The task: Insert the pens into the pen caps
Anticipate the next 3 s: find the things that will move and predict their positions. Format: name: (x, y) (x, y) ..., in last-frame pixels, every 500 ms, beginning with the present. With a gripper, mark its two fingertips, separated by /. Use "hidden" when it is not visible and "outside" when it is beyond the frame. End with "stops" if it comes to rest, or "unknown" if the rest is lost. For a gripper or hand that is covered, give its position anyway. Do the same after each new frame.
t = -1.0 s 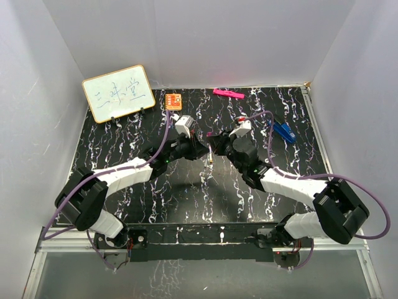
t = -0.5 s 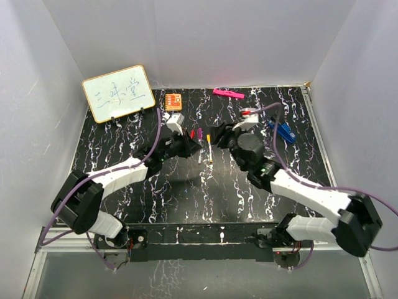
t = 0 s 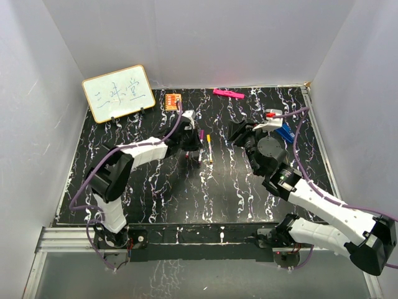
left gripper: (201, 143)/(201, 147) (197, 143)/(198, 146) (196, 138)/(198, 143) (196, 125)/(196, 133) (183, 118)/(183, 128) (150, 127)/(152, 137) (135, 133)/(138, 144)
right gripper: (228, 141)/(229, 125) (229, 144)/(231, 128) (228, 147)/(230, 131) (228, 147)/(231, 131) (238, 143)/(244, 128) (265, 137)/(273, 120) (271, 138)/(275, 119)

